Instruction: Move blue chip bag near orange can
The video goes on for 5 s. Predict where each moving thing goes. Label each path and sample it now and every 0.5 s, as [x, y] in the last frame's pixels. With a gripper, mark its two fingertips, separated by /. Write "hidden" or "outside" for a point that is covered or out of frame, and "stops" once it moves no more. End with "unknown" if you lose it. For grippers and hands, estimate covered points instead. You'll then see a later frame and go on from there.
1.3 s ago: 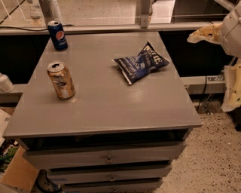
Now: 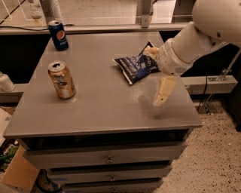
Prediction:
blue chip bag: [141, 64] [141, 64] [141, 64] [141, 64] [141, 64] [141, 65] [141, 66] [141, 68] [141, 71] [138, 64] [127, 70]
robot gripper: [144, 52]/[156, 104] [139, 45]/[144, 93] [140, 35]/[143, 82] [143, 29]/[146, 75] [141, 33]/[145, 76] [140, 43]/[143, 72] [139, 52]/[141, 68] [139, 61]/[140, 67] [139, 61]/[140, 67] [135, 53]/[137, 59] [125, 58]/[127, 64]

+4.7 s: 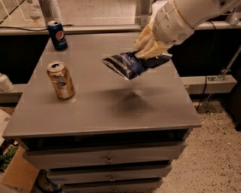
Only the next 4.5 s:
blue chip bag: [137, 62] [122, 75] [107, 87] [92, 93] [77, 100] [75, 96] [73, 93] [75, 96] [83, 107] [83, 107]
robot gripper: [134, 50]/[136, 56] [120, 62]/[122, 69] [105, 75]/[108, 81] [91, 82]/[95, 87] [77, 89]/[81, 94] [75, 86]/[79, 91] [73, 83]/[76, 88] [71, 81]/[78, 90] [68, 75]/[86, 99] [70, 55]/[106, 105]

